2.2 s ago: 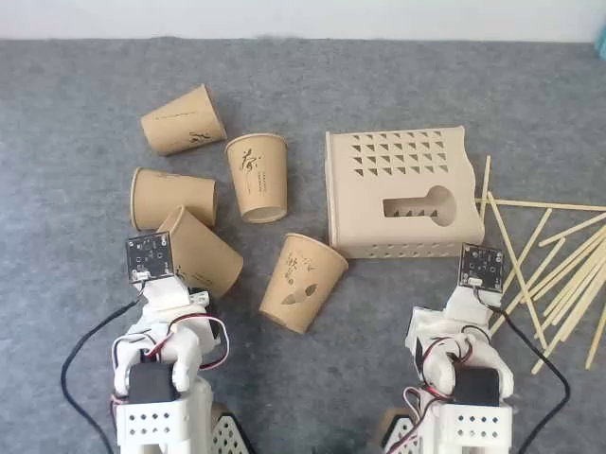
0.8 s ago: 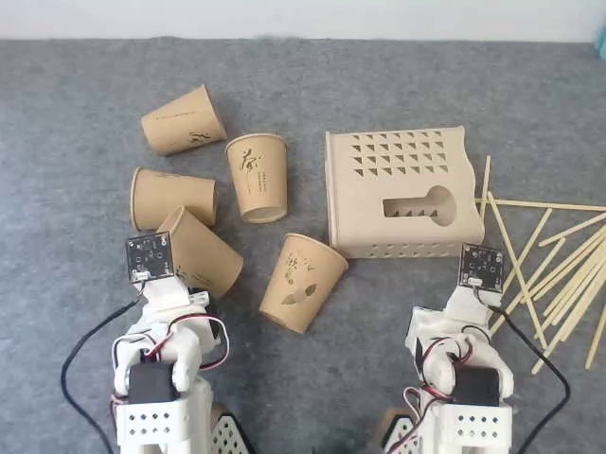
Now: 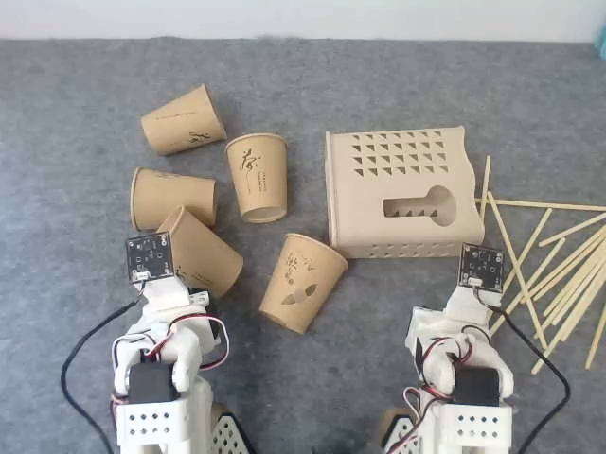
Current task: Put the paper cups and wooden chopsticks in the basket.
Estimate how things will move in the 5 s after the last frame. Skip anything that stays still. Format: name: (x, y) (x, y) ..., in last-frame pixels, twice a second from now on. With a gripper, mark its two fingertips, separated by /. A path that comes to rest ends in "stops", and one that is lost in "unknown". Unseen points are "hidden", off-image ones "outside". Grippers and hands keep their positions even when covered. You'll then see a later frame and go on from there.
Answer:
beige plastic basket: (401, 194) (401, 194) (401, 194) (401, 194) (401, 194) (401, 194) (401, 194) (401, 194) (403, 191) (413, 178) (422, 164)
brown paper cup: (198, 251) (203, 248) (191, 259) (180, 269) (169, 280) (167, 278) stops
left gripper: (190, 292)/(202, 291) (185, 283)/(197, 281) (185, 268)/(200, 266) (186, 253)/(203, 251) (187, 238)/(206, 236) (189, 232)/(216, 228) (191, 226)/(225, 220) stops
right gripper: (445, 318)/(436, 316) (445, 318)/(436, 316) (445, 318)/(436, 316) (445, 318)/(436, 316) (445, 318)/(436, 316) (470, 296)/(459, 294) (495, 274)/(483, 272) (489, 222)/(474, 216) (484, 176)/(467, 168) (481, 159)/(466, 153) (478, 141)/(466, 138)

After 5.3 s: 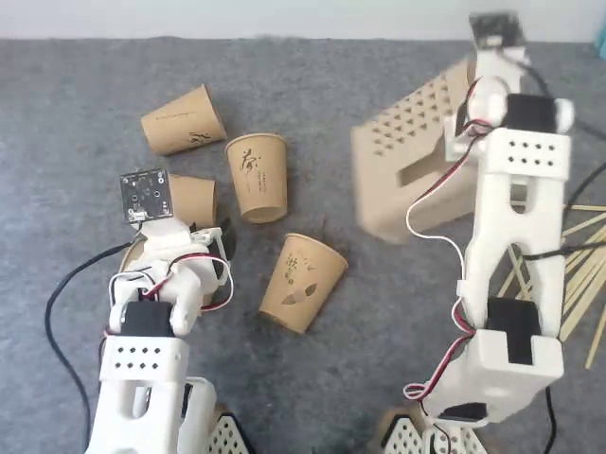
beige plastic basket: (428, 156) (403, 165) (378, 173) (352, 182) (378, 216) (383, 223) (383, 223) (378, 221) (381, 205) (390, 181) (406, 222)
brown paper cup with leaf print: (303, 282) (301, 282) (300, 282) (298, 282) (270, 304) (263, 311) stops
brown paper cup: (259, 177) (258, 177) (257, 178) (256, 178) (258, 165) (259, 163) (259, 163) (256, 163) (254, 161) stops
left gripper: (193, 225)/(227, 220) (193, 225)/(227, 220) (193, 225)/(227, 220) (193, 225)/(227, 220) (193, 225)/(227, 220) (193, 226)/(228, 221) (193, 226)/(228, 221) (193, 226)/(228, 221) (206, 223)/(241, 220) (227, 217)/(263, 219) (237, 183)/(272, 185)
right gripper: (476, 131)/(466, 129) (447, 132)/(437, 133) (418, 134)/(409, 137) (389, 135)/(381, 141) (407, 169)/(391, 180) (486, 172)/(460, 172) (477, 204)/(450, 207) (457, 214)/(437, 217) (462, 192)/(447, 193) (475, 163)/(464, 165) (483, 191)/(469, 194)

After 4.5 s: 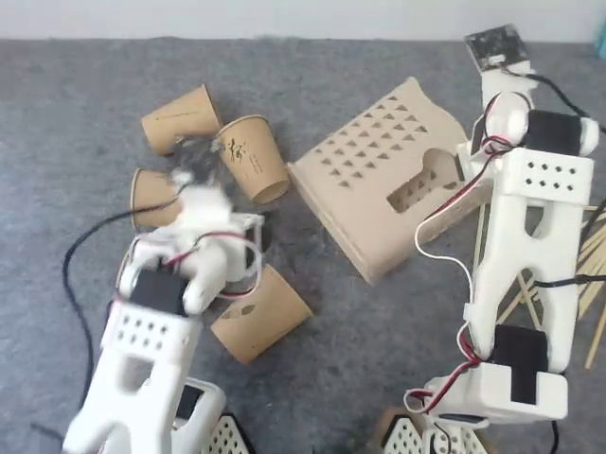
beige plastic basket: (390, 181) (406, 222) (422, 263) (438, 305) (438, 305) (438, 305) (438, 305) (432, 303) stops
left gripper: (227, 217)/(263, 219) (237, 183)/(272, 185) (246, 149)/(281, 151) (256, 115)/(290, 117) (257, 142)/(291, 147) (258, 169)/(292, 177) (262, 179)/(296, 188) (263, 180)/(297, 189) (261, 177)/(295, 186) (258, 175)/(292, 182) (257, 174)/(291, 182)
right gripper: (475, 163)/(464, 165) (483, 191)/(469, 194) (490, 219)/(473, 224) (497, 248)/(478, 253) (506, 232)/(483, 234) (515, 217)/(488, 214) (506, 221)/(480, 222) (489, 223)/(464, 227) (494, 208)/(469, 213) (504, 188)/(480, 195) (483, 209)/(458, 214)

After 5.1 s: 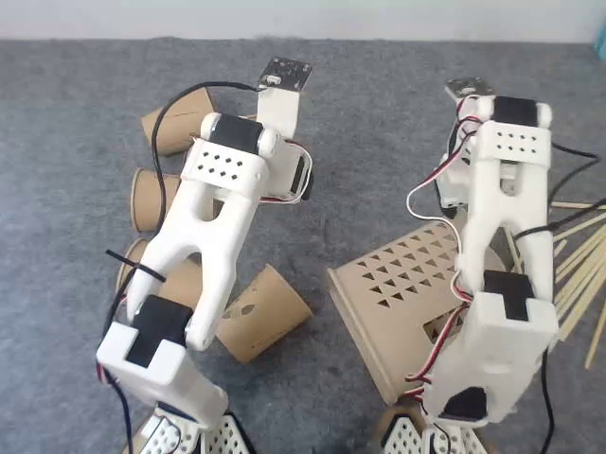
beige plastic basket: (428, 305) (411, 318) (398, 322) (394, 316) (394, 317) (394, 317) (394, 317) (384, 313) (375, 314) (365, 320) (366, 320)
brown paper cup with leaf print: (262, 312) (262, 312) (257, 313) (251, 310) (256, 314) (256, 314) (256, 314) (245, 315) (237, 318) (227, 323) (227, 323)
wooden chopstick: (519, 270) (519, 271) (519, 271) (517, 271) (499, 272) (497, 273) (494, 273) stops
left gripper: (257, 174)/(291, 182) (256, 175)/(290, 183) (256, 176)/(290, 184) (256, 176)/(290, 184) (256, 176)/(290, 184) (258, 180)/(292, 188) (259, 184)/(294, 192) (259, 184)/(294, 192) (259, 184)/(294, 192) (260, 185)/(294, 193) (262, 194)/(295, 205)
right gripper: (477, 216)/(453, 219) (448, 240)/(425, 236) (446, 240)/(423, 236) (457, 208)/(434, 213) (479, 192)/(454, 196) (466, 227)/(443, 233) (454, 263)/(431, 270) (450, 260)/(427, 267) (448, 251)/(425, 261) (455, 245)/(432, 256) (462, 279)/(439, 288)

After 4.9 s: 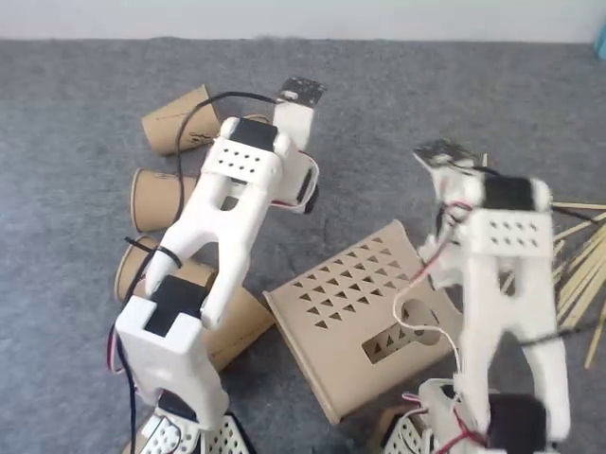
beige plastic basket: (365, 320) (366, 321) (368, 321) (394, 268) (417, 211) (403, 198) (389, 185) stops
left gripper: (260, 187)/(294, 197) (270, 220)/(298, 240) (260, 224)/(286, 246) (258, 221)/(284, 243) (259, 217)/(285, 239) (256, 211)/(285, 230) (254, 205)/(284, 221) (252, 202)/(283, 217) (250, 202)/(281, 217) (238, 192)/(270, 201) (226, 182)/(260, 185)
right gripper: (462, 274)/(439, 283) (460, 299)/(439, 307) (446, 306)/(433, 313) (455, 259)/(445, 266) (464, 211)/(454, 217) (442, 204)/(433, 212) (421, 198)/(413, 207) (414, 193)/(404, 206) (417, 188)/(402, 207) (434, 190)/(418, 199) (451, 192)/(433, 191)

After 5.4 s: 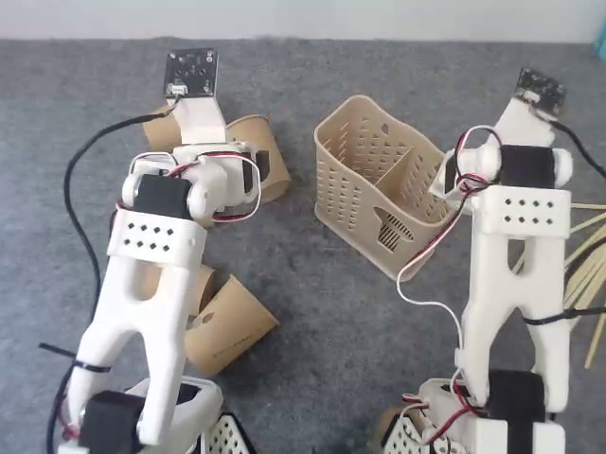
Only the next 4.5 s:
brown paper cup: (164, 277) (164, 277) (164, 277) (164, 277) (164, 277) (164, 277) (164, 277) (162, 274) (161, 272) (159, 261)
brown paper cup with leaf print: (228, 324) (228, 324) (228, 324) (228, 324) (228, 324) (228, 324) (227, 324) (223, 324) (219, 324) (216, 318)
left gripper: (217, 174)/(251, 172) (217, 173)/(252, 171) (218, 172)/(252, 170) (219, 170)/(253, 168) (208, 185)/(238, 182) (145, 229)/(167, 221) (82, 261)/(95, 244) (77, 273)/(89, 256) (72, 285)/(84, 268) (71, 293)/(82, 277)
right gripper: (465, 194)/(445, 184) (466, 178)/(448, 175) (467, 163)/(451, 166) (469, 148)/(454, 156) (487, 145)/(465, 150) (465, 210)/(445, 215) (348, 306)/(337, 326) (307, 311)/(297, 333) (266, 316)/(257, 340) (234, 320)/(225, 345)

